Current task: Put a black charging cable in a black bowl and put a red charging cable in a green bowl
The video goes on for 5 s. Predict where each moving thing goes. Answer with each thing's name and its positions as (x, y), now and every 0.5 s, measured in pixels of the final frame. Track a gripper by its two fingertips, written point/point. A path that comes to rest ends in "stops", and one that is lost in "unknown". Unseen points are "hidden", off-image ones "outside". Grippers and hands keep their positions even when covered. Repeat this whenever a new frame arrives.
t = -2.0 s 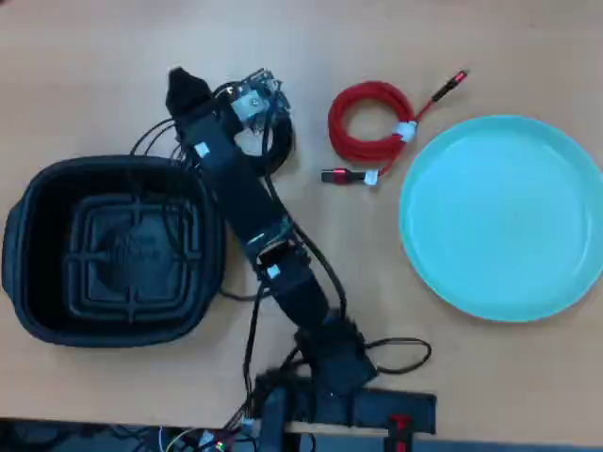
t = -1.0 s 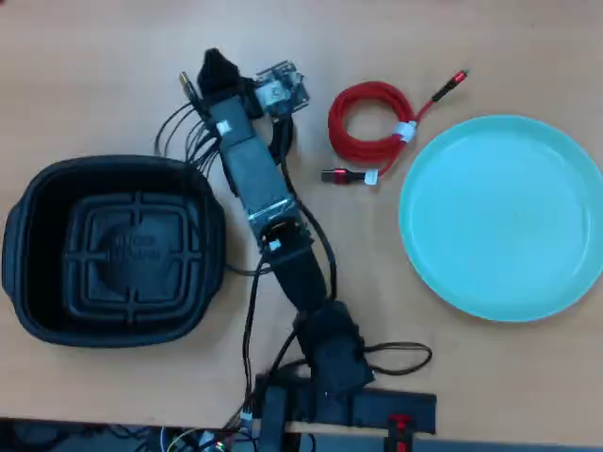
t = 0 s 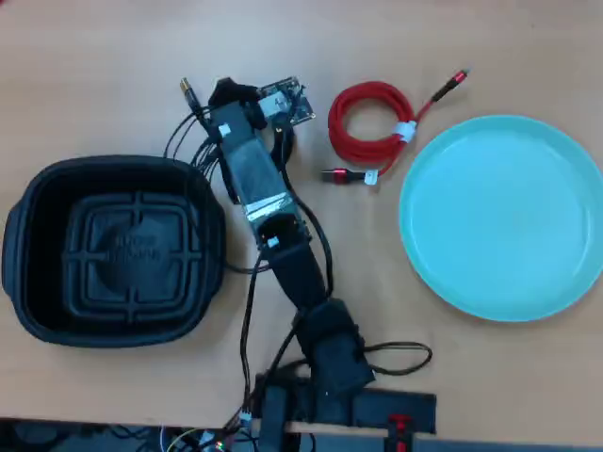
black coiled cable: (246, 140) (247, 146) (242, 169) (224, 181) (228, 188) (231, 189) (234, 186) (223, 191) (158, 226) (94, 262) (101, 259)
black square bowl: (115, 250) (115, 250) (115, 250) (106, 256) (104, 256) (102, 257) (100, 258) (97, 259) (90, 262) (83, 265) (83, 265)
robot gripper: (226, 80)/(244, 130) (228, 91)/(242, 130) (220, 127)/(227, 139) (207, 143)/(213, 152) (215, 141)/(220, 150) (219, 141)/(223, 150) (219, 143)/(223, 151) (208, 152)/(213, 160) (154, 193)/(161, 200) (100, 234)/(108, 239) (85, 228)/(112, 243)

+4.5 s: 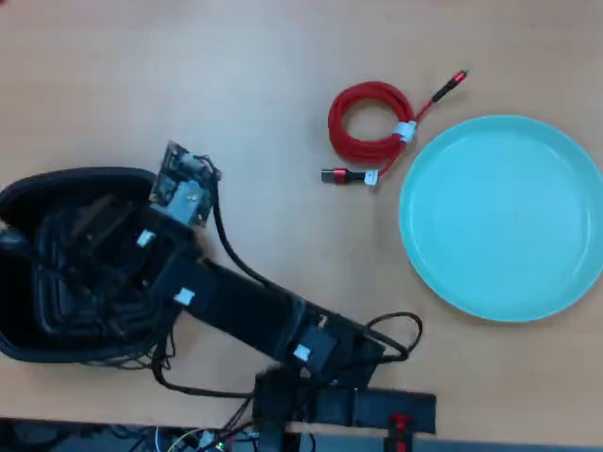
black coiled cable: (94, 262) (101, 259) (108, 257) (111, 257) stops
red coiled cable: (378, 127) (378, 127) (378, 127) (378, 127) (378, 127) (378, 127) (378, 127) (378, 127) (378, 127) (377, 134) (391, 161)
turquoise shallow bowl: (502, 218) (502, 218) (502, 218) (502, 218) (502, 218) (502, 218) (502, 218) (502, 218) (502, 218) (502, 218) (512, 227)
robot gripper: (100, 234)/(108, 239) (85, 228)/(112, 243) (70, 222)/(115, 246) (131, 196)/(172, 223) (244, 157)/(263, 182) (356, 119)/(354, 140) (354, 114)/(352, 143) (351, 109)/(350, 146) (364, 120)/(360, 151) (360, 138)/(359, 148) (378, 159)/(376, 169)

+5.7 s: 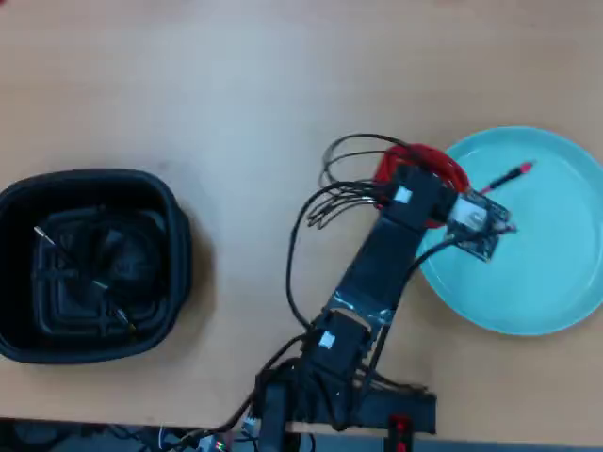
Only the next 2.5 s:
red coiled cable: (429, 187) (457, 193) (485, 198) (508, 202) stops
robot gripper: (414, 190)/(409, 199) (451, 201)/(441, 210) (488, 211)/(473, 222) (497, 210)/(481, 223) (393, 166)/(387, 184) (310, 130)/(313, 153)

